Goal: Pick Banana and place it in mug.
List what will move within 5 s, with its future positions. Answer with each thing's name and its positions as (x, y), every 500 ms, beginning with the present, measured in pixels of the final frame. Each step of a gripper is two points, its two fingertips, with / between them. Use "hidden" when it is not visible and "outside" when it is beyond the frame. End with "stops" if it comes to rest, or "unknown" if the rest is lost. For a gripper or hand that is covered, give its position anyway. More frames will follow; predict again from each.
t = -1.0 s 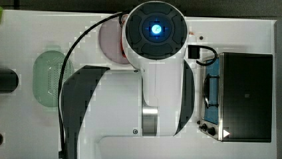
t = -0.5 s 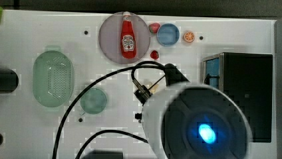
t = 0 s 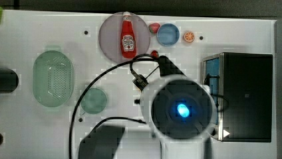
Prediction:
yellow peeled banana: (149, 87) hidden hidden hidden hidden hidden hidden hidden hidden (100, 94) hidden
gripper: (166, 109)/(144, 87) (156, 107)/(138, 95) (155, 100)/(138, 92) (154, 95)/(137, 88) (152, 99)/(137, 92) (151, 92)/(143, 88) (152, 94)/(143, 91) (157, 97)/(147, 92) (142, 88)/(131, 83) (100, 96)/(90, 90) (80, 106)/(71, 101)

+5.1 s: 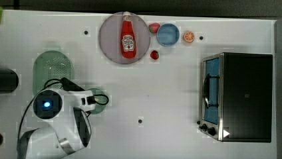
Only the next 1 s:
gripper: (83, 107)/(75, 102) (97, 110)/(84, 98) (101, 105)/(87, 90)

